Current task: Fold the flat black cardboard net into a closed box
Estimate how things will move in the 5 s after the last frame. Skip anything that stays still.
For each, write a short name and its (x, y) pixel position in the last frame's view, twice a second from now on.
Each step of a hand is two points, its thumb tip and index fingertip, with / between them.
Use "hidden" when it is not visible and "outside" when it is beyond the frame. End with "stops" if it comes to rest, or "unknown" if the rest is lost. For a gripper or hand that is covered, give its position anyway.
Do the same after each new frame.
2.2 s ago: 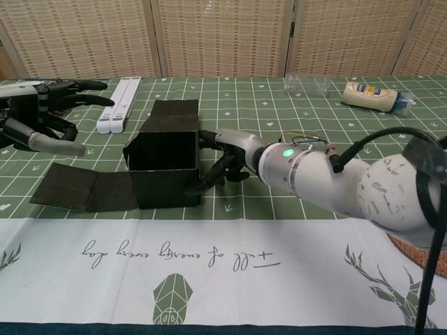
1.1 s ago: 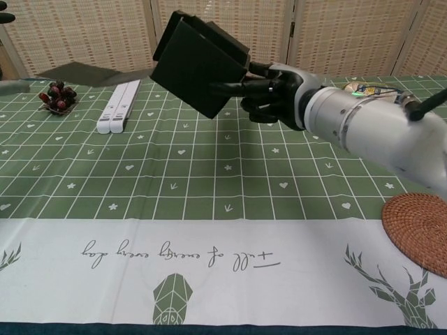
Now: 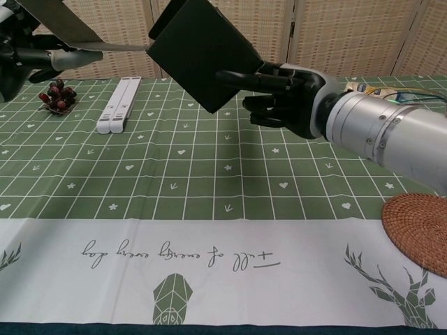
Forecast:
black cardboard box: (198, 52) (182, 83) (178, 109) (184, 131) (195, 154) (200, 158) (198, 165) (193, 171) (192, 171) (193, 173) (193, 177)
left robot hand: (102, 55)/(63, 0) (88, 58)/(75, 0) (101, 82)/(94, 6) (129, 118)/(130, 48) (156, 154)/(172, 112) (169, 158)/(185, 136) (166, 176)/(184, 153) (153, 194)/(171, 161) (145, 202)/(165, 165) (147, 207)/(167, 164) (153, 215)/(167, 176)
right robot hand: (216, 76)/(246, 65) (199, 112)/(228, 83) (194, 141)/(219, 99) (200, 163)/(220, 116) (207, 186)/(223, 135) (210, 194)/(225, 141) (212, 201)/(223, 145) (211, 202)/(218, 146) (212, 203)/(218, 146) (213, 207)/(217, 147) (213, 212)/(217, 150)

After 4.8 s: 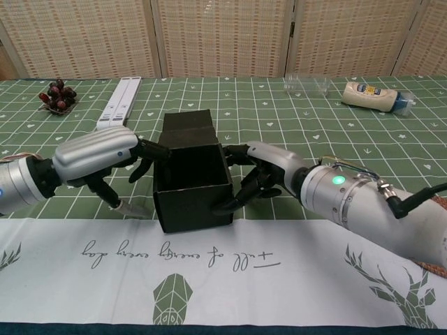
black cardboard box: (192, 176) (193, 178) (192, 180) (190, 181) (197, 172) (204, 157) (197, 156) (198, 161) (200, 167) stops
left robot hand: (151, 215)/(167, 174) (156, 214)/(168, 179) (153, 216)/(166, 181) (151, 218)/(164, 182) (144, 208)/(168, 164) (133, 182)/(160, 132) (121, 157)/(140, 103) (113, 140)/(124, 87) (112, 147)/(115, 73) (115, 198)/(124, 131) (154, 206)/(157, 143)
right robot hand: (212, 211)/(217, 150) (214, 213)/(217, 151) (212, 214)/(216, 152) (211, 213)/(215, 153) (217, 204)/(222, 147) (222, 189)/(230, 136) (216, 187)/(221, 133) (218, 193)/(220, 134) (256, 190)/(254, 119) (295, 73)/(298, 8) (312, 74)/(316, 1)

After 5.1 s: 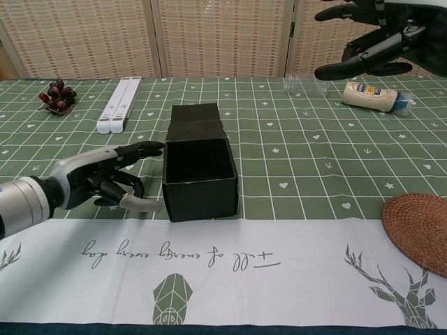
black cardboard box: (200, 167) (201, 166) (200, 158) (192, 144) (196, 136) (212, 143) (217, 161) (203, 164) (182, 160) (184, 166) (183, 165)
left robot hand: (161, 207)/(164, 145) (179, 199)/(173, 141) (179, 190)/(172, 137) (168, 172)/(163, 123) (164, 163)/(164, 108) (179, 184)/(180, 124) (188, 191)/(186, 135) (179, 180)/(169, 133) (155, 172)/(153, 124) (133, 172)/(132, 117) (112, 158)/(112, 100)
right robot hand: (315, 74)/(319, 0) (321, 78)/(325, 3) (316, 94)/(320, 24) (299, 125)/(305, 67) (249, 131)/(263, 80) (230, 103)/(234, 61) (207, 82)/(201, 48) (179, 131)/(180, 70) (190, 158)/(169, 90) (199, 172)/(166, 114) (206, 177)/(168, 133)

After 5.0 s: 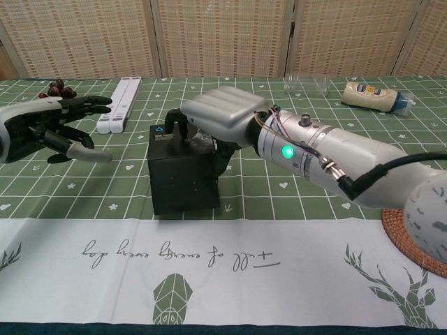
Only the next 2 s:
left robot hand: (112, 158)/(112, 100) (108, 151)/(110, 94) (86, 146)/(89, 78) (59, 143)/(63, 64) outside
right robot hand: (206, 177)/(168, 133) (207, 171)/(182, 140) (248, 144)/(229, 123) (316, 118)/(292, 93) outside

